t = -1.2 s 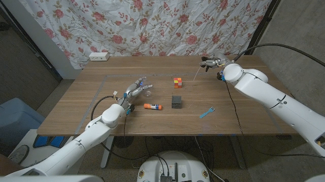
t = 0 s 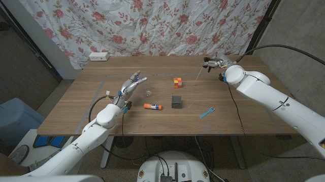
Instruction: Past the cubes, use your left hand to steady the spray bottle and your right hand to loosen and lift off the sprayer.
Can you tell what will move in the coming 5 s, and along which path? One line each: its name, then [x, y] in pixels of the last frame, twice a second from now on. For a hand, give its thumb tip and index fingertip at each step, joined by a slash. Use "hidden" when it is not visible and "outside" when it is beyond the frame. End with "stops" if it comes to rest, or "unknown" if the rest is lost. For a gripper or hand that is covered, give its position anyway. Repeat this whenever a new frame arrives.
black sprayer with tube: [206, 67] [206, 69] [207, 71] [206, 74] [205, 76] [204, 78] [203, 79] stops
left robot hand: [147, 78]/[140, 71] [143, 76]/[136, 70] [138, 74]/[133, 70] [135, 73]/[131, 70] stops
right robot hand: [202, 64]/[204, 61] [203, 66]/[205, 63] [204, 69]/[205, 66] [204, 71]/[206, 68] [204, 74]/[205, 71] [203, 76]/[204, 73] [201, 77]/[203, 75] [201, 78]/[202, 76] [200, 78]/[202, 76] [199, 78]/[203, 75] [198, 76]/[205, 72]

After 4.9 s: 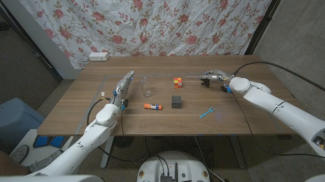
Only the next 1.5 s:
right robot hand: [198, 77]/[204, 73] [200, 72]/[206, 69] [204, 67]/[208, 65] [207, 63]/[209, 63]

